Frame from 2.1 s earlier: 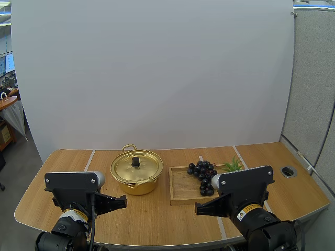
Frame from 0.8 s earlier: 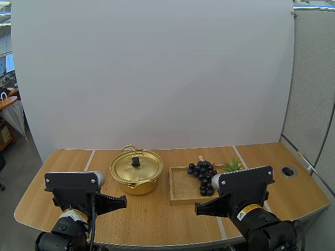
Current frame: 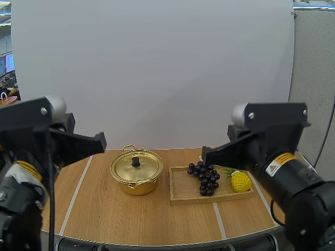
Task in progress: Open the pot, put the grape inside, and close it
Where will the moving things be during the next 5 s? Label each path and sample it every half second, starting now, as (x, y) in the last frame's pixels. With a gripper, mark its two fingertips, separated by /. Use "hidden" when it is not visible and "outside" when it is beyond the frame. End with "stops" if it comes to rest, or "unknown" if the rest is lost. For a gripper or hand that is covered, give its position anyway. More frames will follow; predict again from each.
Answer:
robot's left gripper: (69, 119)/(69, 119) (67, 126)/(67, 126) (98, 123)/(98, 123) (104, 134)/(109, 134) (95, 131)/(120, 135) (116, 130)/(136, 141) (127, 141)/(142, 150) (127, 151)/(141, 160) (129, 158)/(143, 167) (133, 157)/(146, 167) (137, 160)/(142, 163)
robot's right gripper: (231, 132)/(231, 132) (233, 146)/(233, 146) (221, 141)/(221, 141) (215, 149)/(215, 149) (208, 149)/(222, 148) (201, 145)/(228, 142) stops

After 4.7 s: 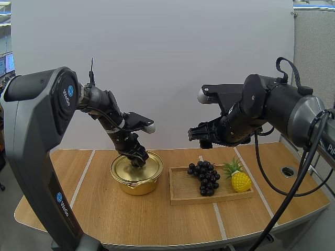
gold pot lid with black knob: (137, 166) (133, 162) (120, 64) hidden hidden hidden hidden hidden hidden hidden hidden
bunch of dark grapes: (205, 177) (205, 177) (205, 177) (205, 177) (205, 177) (205, 177) (205, 177) (204, 175) (204, 173) (203, 170) (188, 160)
robot's left gripper: (135, 159)/(144, 165) (135, 155)/(140, 159) (116, 46)/(124, 51) outside outside stops
robot's right gripper: (201, 144)/(228, 141) (201, 144)/(228, 141) (201, 143)/(228, 140) (201, 143)/(228, 140) (197, 153)/(222, 151) (196, 163)/(219, 160) (195, 167)/(217, 164) (194, 176)/(214, 173) (197, 176)/(211, 174) (199, 172)/(210, 171) (203, 136)/(213, 135)

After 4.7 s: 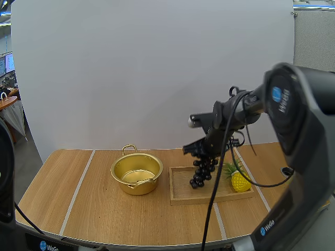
bunch of dark grapes: (203, 169) (177, 154) (151, 139) (136, 159) (138, 168) (138, 172) (137, 171) stops
robot's right gripper: (201, 158)/(211, 157) (195, 122)/(205, 121) (147, 116)/(157, 113) (132, 148)/(141, 145) (133, 162)/(141, 159) (135, 175)/(142, 172) (130, 175)/(147, 168) (124, 152)/(144, 144) (122, 125)/(146, 119) (147, 121)/(176, 112) (181, 172)/(208, 154)

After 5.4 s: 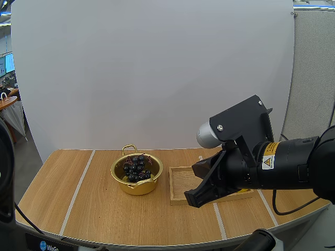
gold pot lid with black knob: hidden hidden (98, 0) (112, 27) (123, 91) (128, 138) (132, 157) (135, 162) (137, 166) stops
robot's left gripper: outside outside outside outside/(114, 3) (122, 80)/(129, 83) (130, 138)/(135, 141) (136, 149)/(140, 153) (138, 157)/(142, 161) (139, 160)/(143, 164) (135, 150)/(148, 160) (118, 68)/(138, 86)

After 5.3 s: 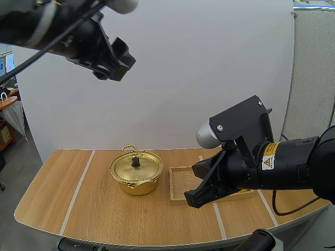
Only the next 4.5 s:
robot's left gripper: (103, 41)/(130, 65) (75, 20)/(116, 45) (80, 65)/(80, 65) (82, 91)/(82, 91) (80, 109)/(80, 109) (92, 153)/(92, 153) (102, 176)/(103, 176) (104, 184)/(104, 184) stops
robot's right gripper: (197, 170)/(197, 169) (197, 170)/(197, 169) (209, 160)/(209, 160) (221, 130)/(221, 130) (223, 118)/(223, 118) (216, 170)/(216, 170) (217, 181)/(217, 181) (220, 191)/(220, 191) stops

